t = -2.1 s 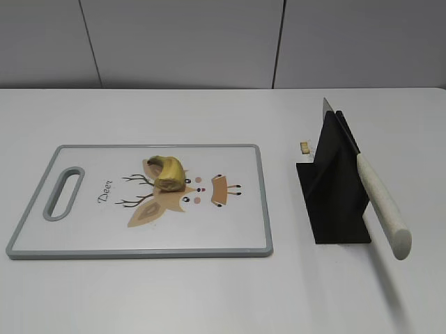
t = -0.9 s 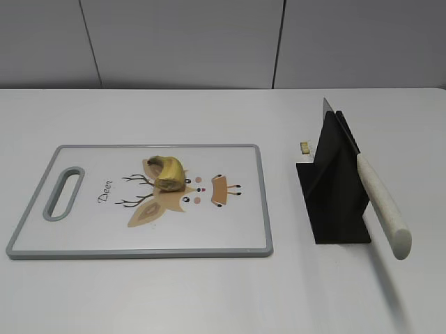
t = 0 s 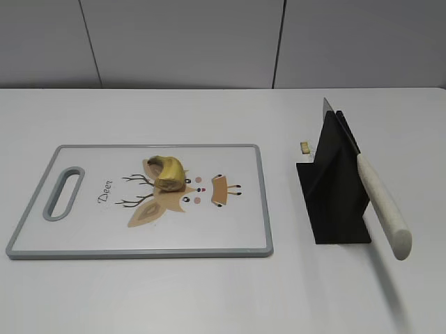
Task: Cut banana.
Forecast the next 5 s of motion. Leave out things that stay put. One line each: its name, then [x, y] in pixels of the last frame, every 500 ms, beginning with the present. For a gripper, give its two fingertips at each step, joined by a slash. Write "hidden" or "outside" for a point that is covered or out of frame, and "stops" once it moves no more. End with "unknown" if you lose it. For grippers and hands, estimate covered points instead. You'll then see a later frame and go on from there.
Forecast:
white-handled knife: [364, 173] [364, 173] [364, 173] [364, 173] [364, 173] [364, 173] [364, 173] [365, 173] [366, 176] [373, 176] [380, 173]
robot's right gripper: outside outside outside outside [405, 237]/outside [379, 231]/[430, 228] [361, 221]/[408, 218] [370, 233]/[391, 232] [371, 238]/[387, 237] [375, 235]/[392, 236] [383, 225]/[400, 226]

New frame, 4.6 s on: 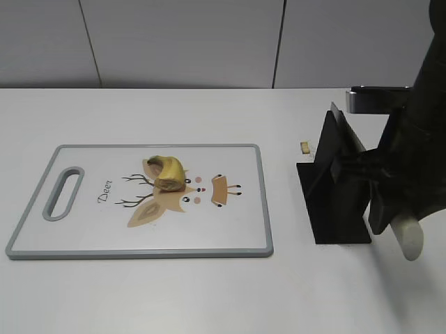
white-handled knife: [374, 176] [381, 170] [388, 145] [391, 82] [387, 63] [364, 53] [342, 46] [306, 48] [241, 70] [201, 89] [181, 91]
robot's left gripper: outside outside outside outside outside outside outside outside outside [38, 61]/[37, 113] [99, 78]/[94, 127]
robot's right gripper: [377, 232]/[394, 233] [384, 220]/[402, 221] [396, 188]/[414, 189] [398, 122]/[416, 122] [412, 113]/[428, 109] [389, 96]/[401, 88] [387, 95]/[399, 86] [351, 80]/[359, 71] [300, 103]/[302, 93] [268, 100]/[267, 91] [255, 98]/[253, 89]

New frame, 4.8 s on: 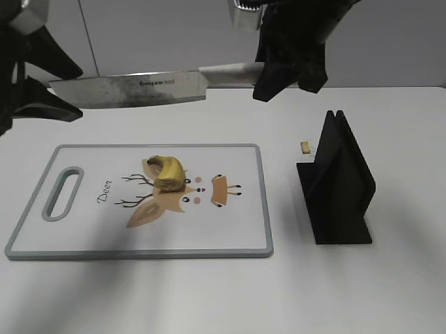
white-handled knife: [181, 85] [181, 99] [181, 98] [181, 97] [187, 113] [199, 130] [203, 144] [202, 152] [201, 153] stops
robot's left gripper: [82, 71]/[78, 121] [103, 82]/[98, 129] [103, 94]/[101, 121] [102, 90]/[101, 108] [111, 118]/[111, 120] [135, 133]/[134, 134] [138, 149]/[137, 151] [139, 162]/[139, 163] [144, 157]/[143, 158] [141, 162]/[141, 162] [141, 162]/[140, 162]
robot's right gripper: [257, 98]/[255, 88] [252, 111]/[250, 102] [250, 115]/[248, 106] [248, 114]/[247, 105] [256, 129]/[256, 121] [265, 148]/[265, 140] [262, 163]/[262, 155] [260, 175]/[260, 167] [263, 163]/[263, 156] [260, 163]/[260, 156] [258, 170]/[258, 163]

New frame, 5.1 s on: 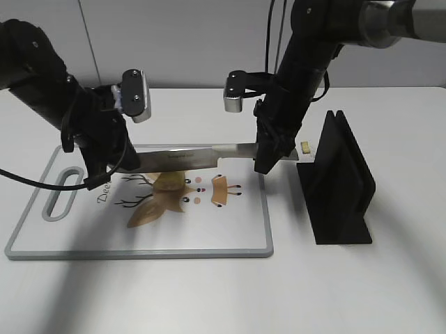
white-handled knife: [202, 157] [200, 159] [199, 163] [200, 166] [199, 168] [199, 168] [198, 167] [194, 158] [189, 130] [191, 115] [198, 120]
robot's left gripper: [141, 164]/[141, 164] [140, 163]/[140, 163] [142, 167]/[142, 168] [143, 177]/[143, 177] [143, 180]/[143, 181] [143, 182]/[143, 182] [144, 189]/[144, 189] [138, 185]/[138, 185] [130, 152]/[130, 152] [115, 137]/[115, 137] [116, 138]/[115, 145]
robot's right gripper: [257, 171]/[258, 164] [256, 176]/[256, 169] [255, 185]/[255, 177] [255, 187]/[255, 180] [254, 194]/[254, 186] [254, 195]/[254, 188] [253, 194]/[254, 187] [245, 176]/[246, 168] [246, 135]/[247, 126] [250, 127]/[251, 117] [255, 134]/[255, 125]

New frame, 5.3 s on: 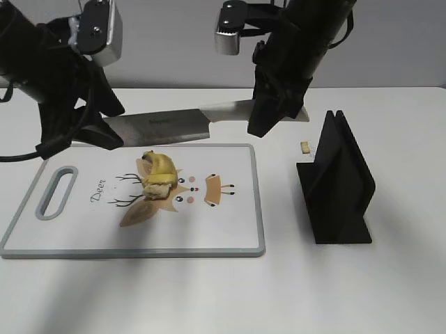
white-handled knife: [202, 121] [216, 82] [231, 43] [280, 20] [343, 30] [382, 65] [389, 90] [387, 99] [377, 110] [368, 126] [361, 142]
robot's left gripper: [127, 110]/[120, 149] [69, 22]/[90, 67] outside outside outside stops
robot's right gripper: [253, 133]/[254, 125] [258, 108]/[259, 100] [263, 76]/[270, 71] [293, 44]/[306, 44] [362, 64]/[378, 64] [397, 112]/[415, 113] [397, 123]/[415, 125] [395, 134]/[412, 136] [377, 147]/[394, 147] [371, 158]/[387, 158] [363, 174]/[379, 174]

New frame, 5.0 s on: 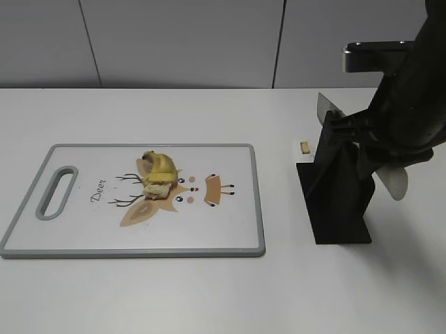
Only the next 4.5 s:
white-handled knife: [360, 143] [359, 152] [358, 158] stops
robot's right gripper: [363, 174]/[379, 174] [361, 179]/[376, 179] [339, 181]/[395, 183] [365, 170]/[424, 164] outside outside outside stops

